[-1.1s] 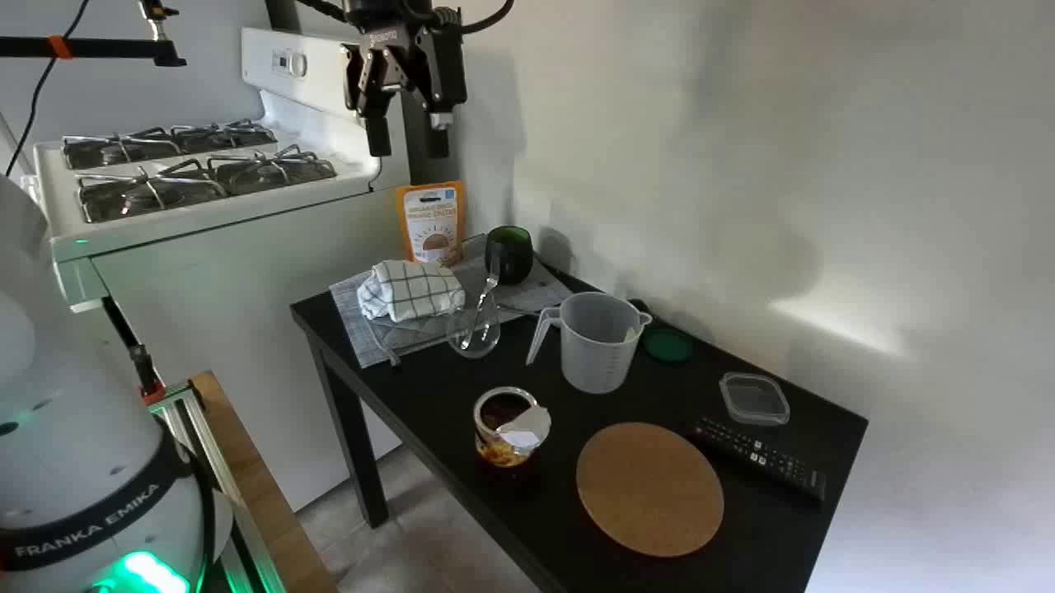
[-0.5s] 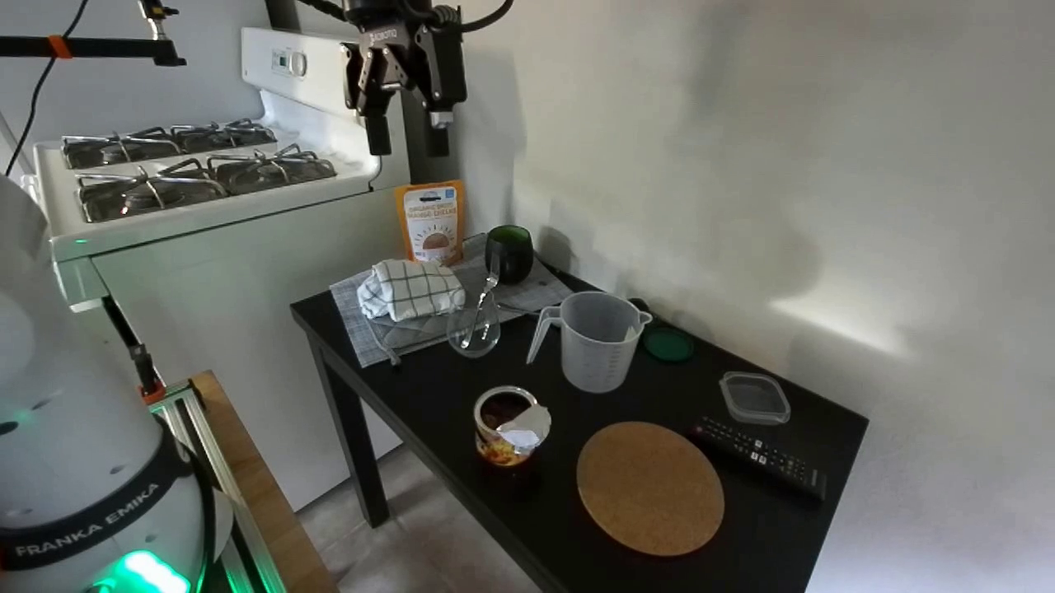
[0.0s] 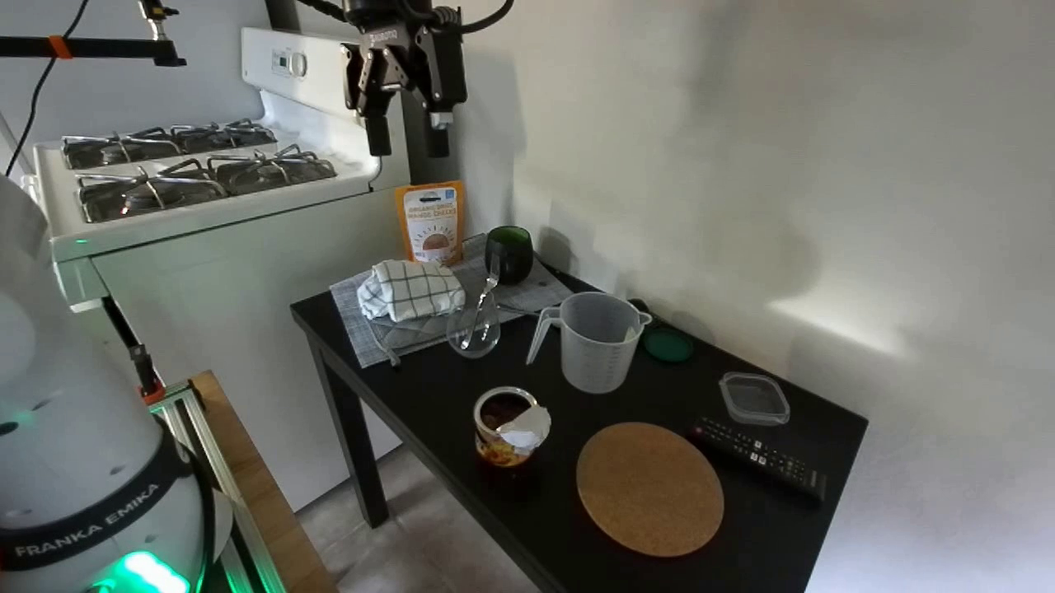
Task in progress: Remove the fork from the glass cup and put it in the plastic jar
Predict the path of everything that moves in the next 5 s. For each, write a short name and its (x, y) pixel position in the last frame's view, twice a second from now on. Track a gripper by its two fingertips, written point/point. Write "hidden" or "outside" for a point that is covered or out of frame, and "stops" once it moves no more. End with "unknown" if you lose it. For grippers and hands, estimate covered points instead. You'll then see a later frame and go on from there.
gripper: (440, 157)/(386, 157) (457, 178)/(401, 177) (489, 201)/(423, 200) (501, 205)/(434, 204) (515, 210)/(455, 217) (488, 238)/(436, 244) (499, 241)/(449, 249) (515, 243)/(468, 250) (506, 263)/(481, 267) (490, 272)/(489, 273) (485, 255)/(484, 256)

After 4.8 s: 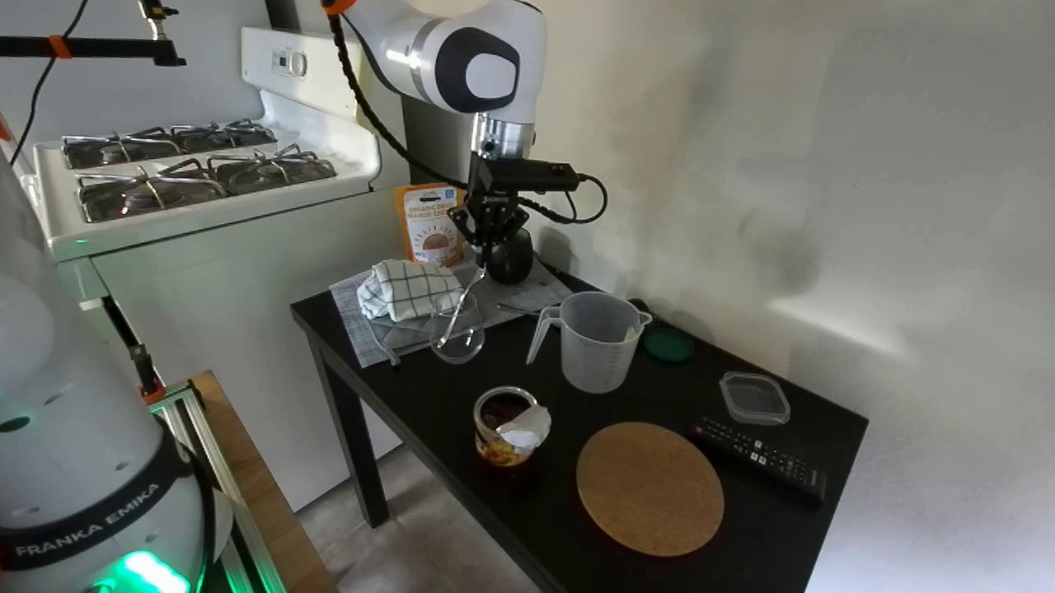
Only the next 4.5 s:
metal fork: (465, 295) (469, 273) (479, 241) (510, 211) (549, 216) (588, 220) (619, 273) (616, 304) (607, 332) (606, 340)
gripper: (485, 266)/(484, 266) (488, 240)/(486, 240) (495, 204)/(493, 204) (531, 173)/(529, 173) (558, 187)/(555, 188) (607, 190)/(605, 190) (651, 240)/(649, 239) (644, 287)/(642, 286) (622, 316)/(618, 313) (686, 259)/(646, 245)

